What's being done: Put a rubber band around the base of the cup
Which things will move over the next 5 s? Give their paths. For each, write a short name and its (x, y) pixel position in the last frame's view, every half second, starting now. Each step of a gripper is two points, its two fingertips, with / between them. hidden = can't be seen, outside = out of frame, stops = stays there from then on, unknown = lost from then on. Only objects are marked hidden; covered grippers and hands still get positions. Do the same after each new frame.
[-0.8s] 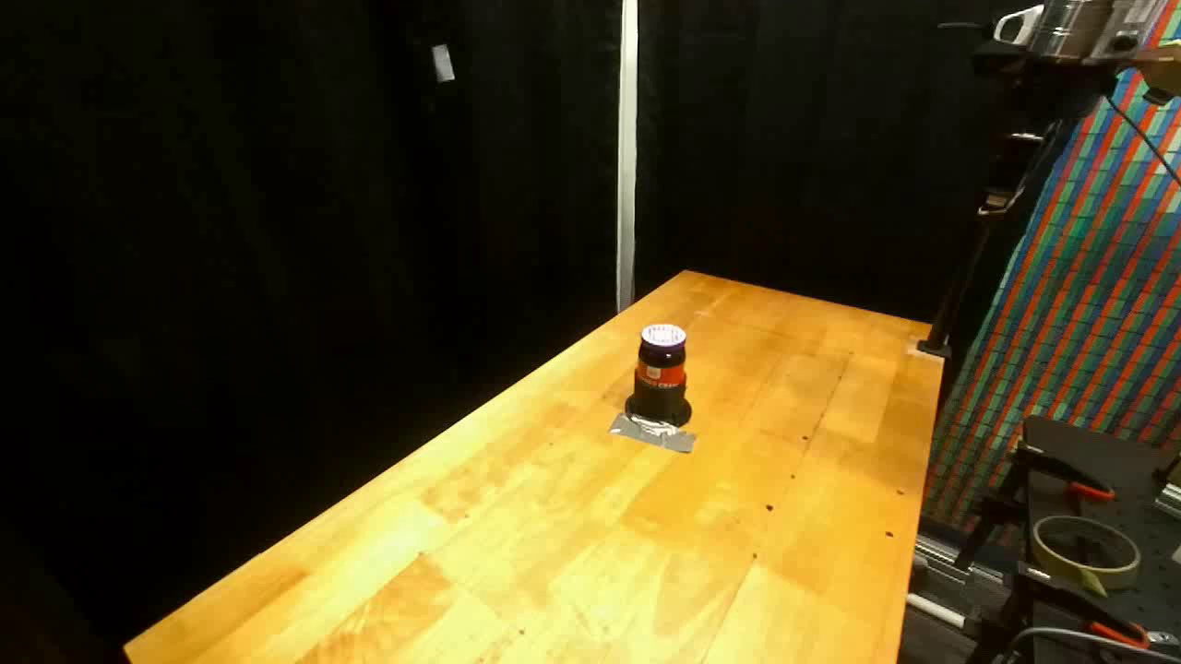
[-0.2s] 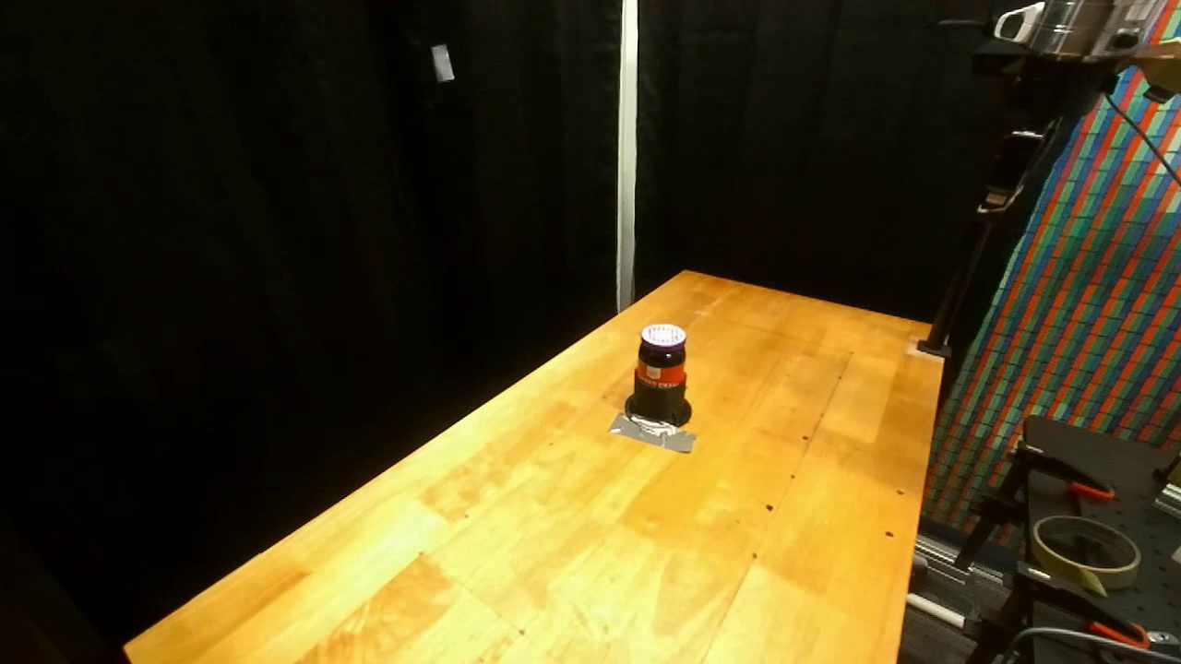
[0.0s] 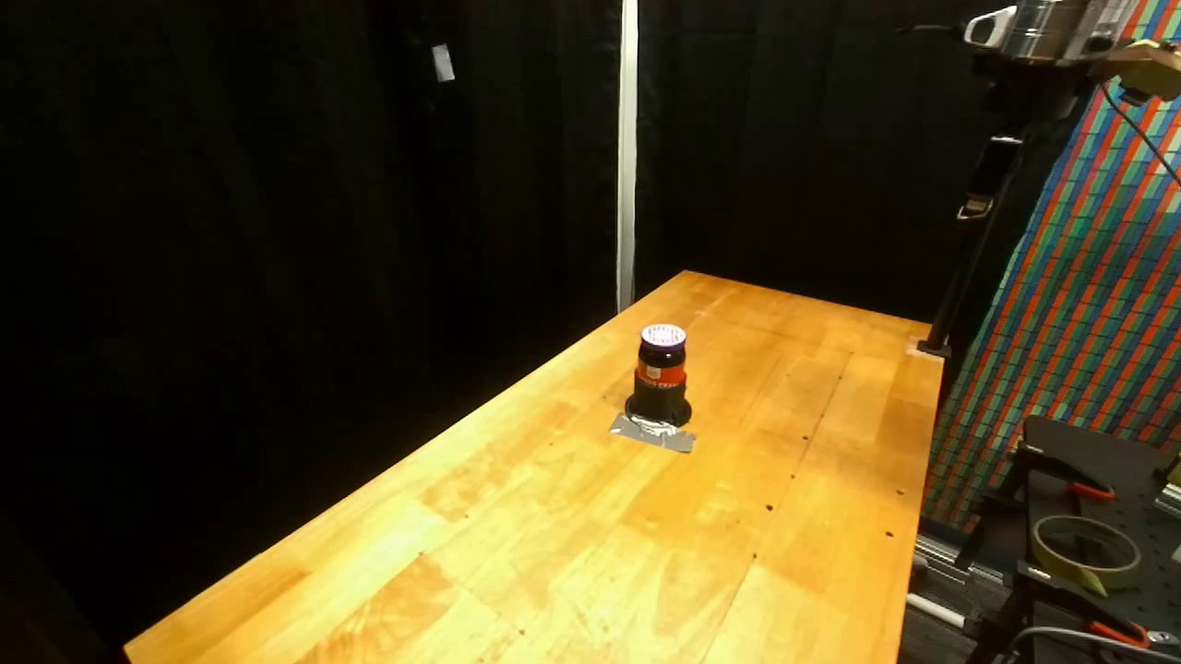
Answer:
thin rubber band: (974, 210) (853, 256) (723, 286) (690, 304) (657, 323) (650, 335) (656, 339) (659, 336) (675, 341) (686, 353) (674, 358)
gripper: (977, 201)/(964, 226) (859, 239)/(852, 271) (743, 268)/(718, 298) (674, 288)/(644, 316) (662, 309)/(631, 336) (671, 334)/(643, 362) (677, 337)/(650, 364) (676, 336)/(648, 362) (691, 328)/(664, 353) (713, 342)/(688, 369) (707, 363)/(694, 376)

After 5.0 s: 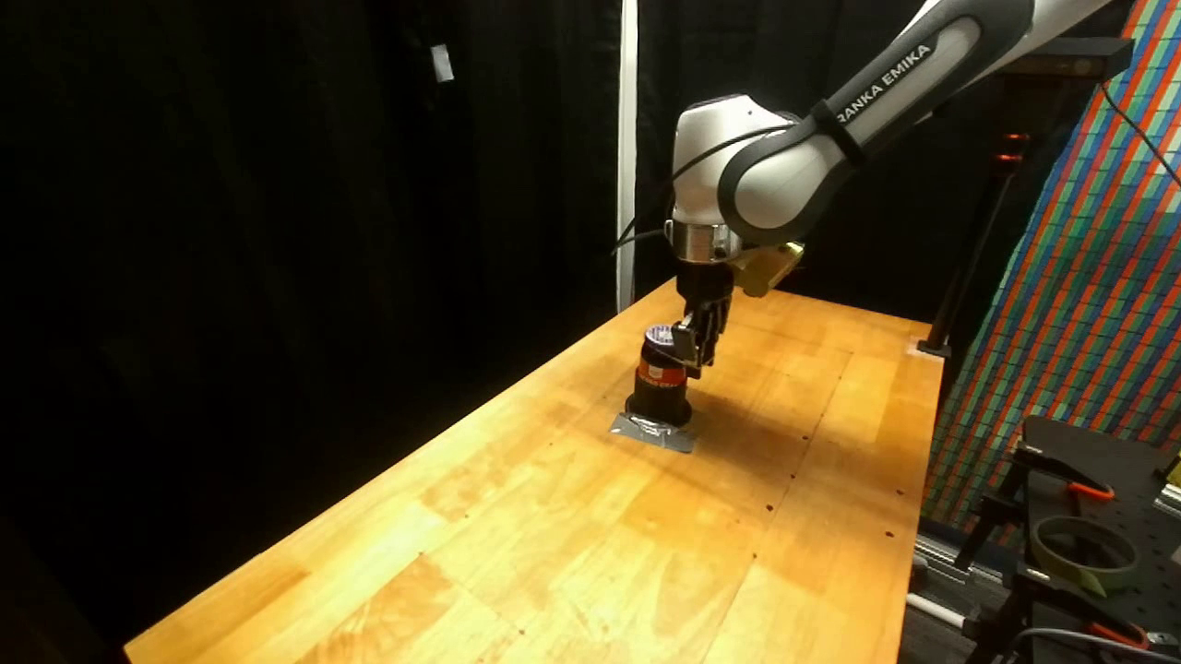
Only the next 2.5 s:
gripper: (707, 363)/(694, 376) (699, 364)/(698, 366) (702, 351)/(701, 354) (697, 336)/(696, 339) stops

